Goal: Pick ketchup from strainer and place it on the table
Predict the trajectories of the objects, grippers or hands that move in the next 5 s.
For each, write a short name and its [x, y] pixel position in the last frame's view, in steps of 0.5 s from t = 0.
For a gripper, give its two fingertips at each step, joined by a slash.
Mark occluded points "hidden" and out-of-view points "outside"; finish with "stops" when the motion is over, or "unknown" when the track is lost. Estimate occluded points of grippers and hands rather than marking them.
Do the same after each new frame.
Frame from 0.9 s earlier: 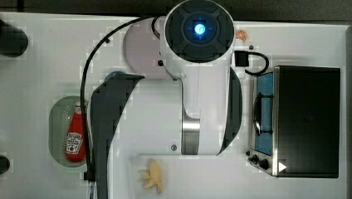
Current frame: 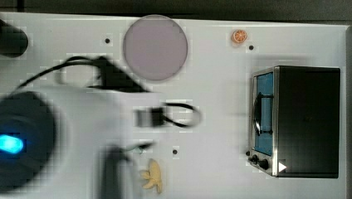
red ketchup bottle: hidden [77, 134] [77, 134] [77, 134] [77, 134] [77, 133] [78, 131] [75, 124] [54, 120] [69, 100] [124, 93]
gripper: [142, 128]/[109, 103] [71, 143]/[39, 135] [52, 152]/[20, 150] [76, 147]/[48, 148] [87, 144]/[62, 147] [89, 143]/[65, 143] [87, 140]/[71, 140] [84, 137]/[67, 135] [55, 137]/[35, 131] [68, 118]/[46, 111] [145, 88]/[126, 79]

